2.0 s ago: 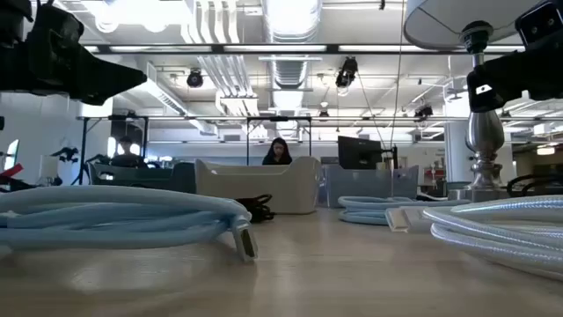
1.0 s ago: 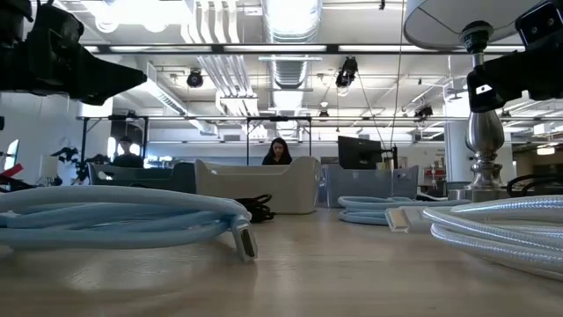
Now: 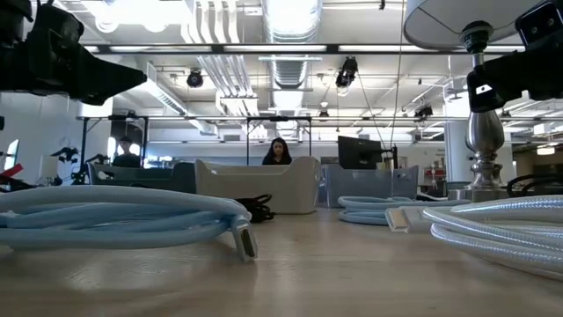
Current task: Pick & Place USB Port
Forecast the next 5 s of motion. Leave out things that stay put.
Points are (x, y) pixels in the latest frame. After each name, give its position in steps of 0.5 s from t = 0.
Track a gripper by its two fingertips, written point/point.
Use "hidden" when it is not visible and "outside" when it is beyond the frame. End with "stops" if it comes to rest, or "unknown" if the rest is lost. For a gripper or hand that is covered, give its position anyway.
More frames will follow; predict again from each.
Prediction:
robot's left gripper: (144, 90)/(141, 87) (144, 90)/(141, 87) (144, 90)/(141, 87) (144, 90)/(141, 87) (144, 90)/(141, 87) (144, 90)/(141, 87) (144, 90)/(141, 87) (146, 69)/(143, 64) (157, 76)/(152, 66) (183, 107)/(176, 96) (192, 177)/(185, 174)
robot's right gripper: (482, 70)/(477, 72) (482, 70)/(477, 72) (482, 70)/(477, 72) (482, 70)/(477, 72) (482, 70)/(477, 73) (482, 70)/(477, 73) (482, 70)/(477, 72) (479, 62)/(475, 65) (451, 21)/(449, 23) (435, 23)/(432, 27) (396, 56)/(392, 66)

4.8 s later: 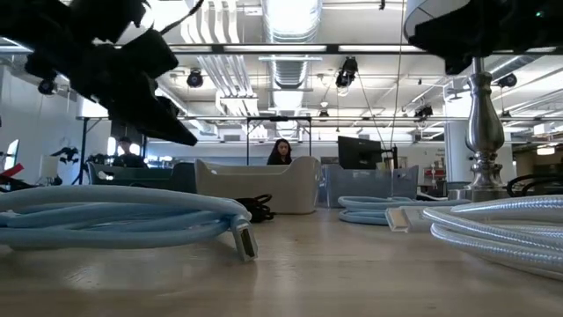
black cable with red tie: (208, 209) (209, 209) (190, 192) (155, 147) (145, 115) hidden hidden hidden hidden hidden hidden
robot's left gripper: (197, 143)/(190, 135) (179, 216)/(170, 217) (168, 199)/(167, 198) (132, 130)/(131, 130) (131, 128)/(132, 129) (140, 159)/(141, 161) (138, 173)/(136, 180) (155, 150)/(155, 160) (177, 112)/(173, 97) (42, 106)/(16, 67) outside
robot's right gripper: (411, 36)/(406, 45) (377, 74)/(374, 82) (358, 90)/(355, 95) (354, 77)/(351, 82) (346, 60)/(345, 65) (341, 45)/(339, 49) (341, 45)/(340, 51) (343, 49)/(342, 56) (356, 77)/(354, 83) (353, 70)/(351, 75) (353, 70)/(351, 75)

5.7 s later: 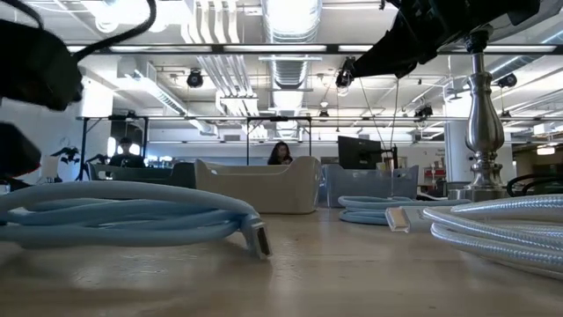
robot's left gripper: outside (58, 123)/(53, 122) (142, 130)/(141, 132) (168, 151)/(167, 153) (161, 176)/(160, 178) (166, 175)/(164, 183) (181, 153)/(182, 162) (199, 130)/(204, 137) (210, 128)/(214, 134) (219, 127)/(224, 131) (224, 126)/(229, 129)
robot's right gripper: (354, 70)/(351, 75) (353, 70)/(351, 75) (353, 70)/(351, 75) (353, 70)/(352, 76) (355, 75)/(354, 80) (355, 75)/(354, 80) (381, 112)/(383, 120) (439, 135)/(439, 140) (532, 154)/(539, 151) (535, 155)/(547, 153) (538, 161)/(549, 159)

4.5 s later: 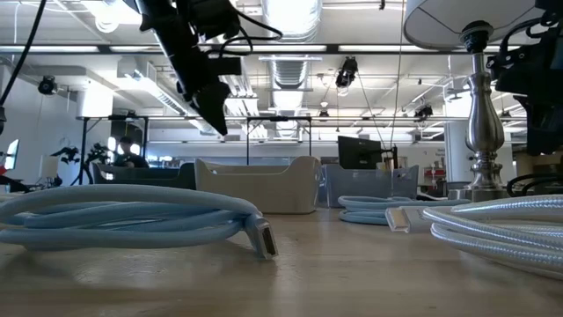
loosely coiled black cable: (544, 189) (544, 189) (544, 189) (546, 191) (549, 193) (523, 172) (447, 129) (378, 108) (374, 111) (372, 115) (370, 120)
robot's left gripper: (219, 127)/(224, 131) (224, 126)/(229, 129) (226, 125)/(231, 128) (226, 124)/(232, 127) (227, 124)/(233, 126) (250, 118)/(255, 113) (300, 47)/(304, 31) (321, 54)/(329, 37) (327, 65)/(336, 48) (324, 88)/(335, 75) (328, 85)/(332, 80)
robot's right gripper: (535, 155)/(547, 153) (538, 161)/(549, 159) (540, 173)/(551, 168) (547, 190)/(560, 183) (557, 198)/(561, 195) (492, 167)/(492, 167) (392, 108)/(393, 108) (343, 75)/(343, 75) (341, 83)/(341, 83) stops

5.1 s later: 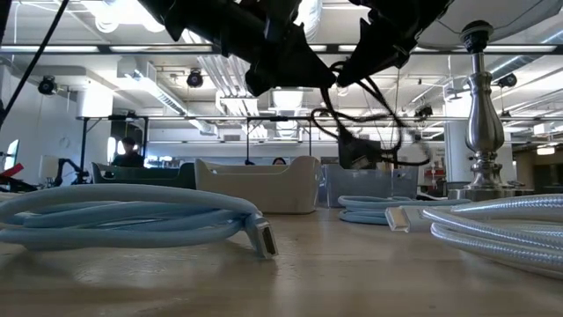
loosely coiled black cable: (369, 121) (358, 123) (329, 82) (243, 92) (182, 115) (161, 157) (148, 172) (142, 179) stops
robot's left gripper: (329, 84)/(331, 81) (327, 86)/(328, 85) (299, 45)/(299, 44) (208, 36)/(209, 35) (155, 98)/(155, 98) (146, 132)/(148, 132) (135, 134)/(147, 131) (157, 98)/(169, 93) (186, 95)/(194, 84) (198, 106)/(207, 96) (203, 105)/(211, 96)
robot's right gripper: (341, 84)/(341, 85) (345, 80)/(346, 82) (370, 38)/(370, 43) (370, 50)/(371, 54) (371, 54)/(372, 58) (371, 54)/(371, 57) (371, 54)/(371, 57) (374, 67)/(375, 71) (379, 92)/(379, 99) (382, 138)/(380, 142) (389, 203)/(386, 206)

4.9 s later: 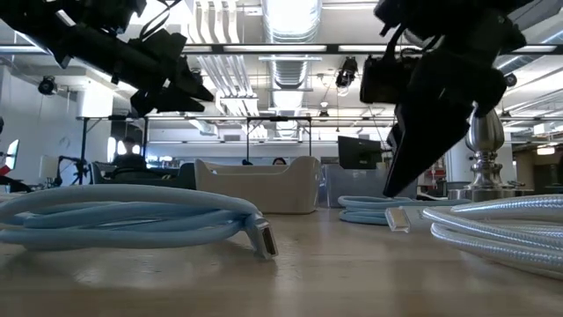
coiled light blue cable: (403, 211) (392, 211) (351, 169) (303, 116) (275, 94) (267, 138) (260, 164) (257, 172) stops
robot's left gripper: (203, 106)/(211, 96) (203, 106)/(211, 96) (203, 105)/(212, 95) (204, 105)/(212, 95) (206, 102)/(214, 91) (207, 101)/(215, 90) (208, 101)/(215, 89) (213, 93)/(215, 78) (195, 59)/(183, 33) (214, 137)/(200, 123) (212, 223)/(200, 223)
robot's right gripper: (389, 192)/(387, 196) (386, 223)/(385, 223) (399, 220)/(397, 221) (314, 118)/(311, 121) (248, 100)/(251, 100) (231, 151)/(235, 150) (225, 167)/(233, 164) (232, 145)/(245, 141) (296, 93)/(303, 92) (364, 90)/(367, 93) (422, 120)/(419, 125)

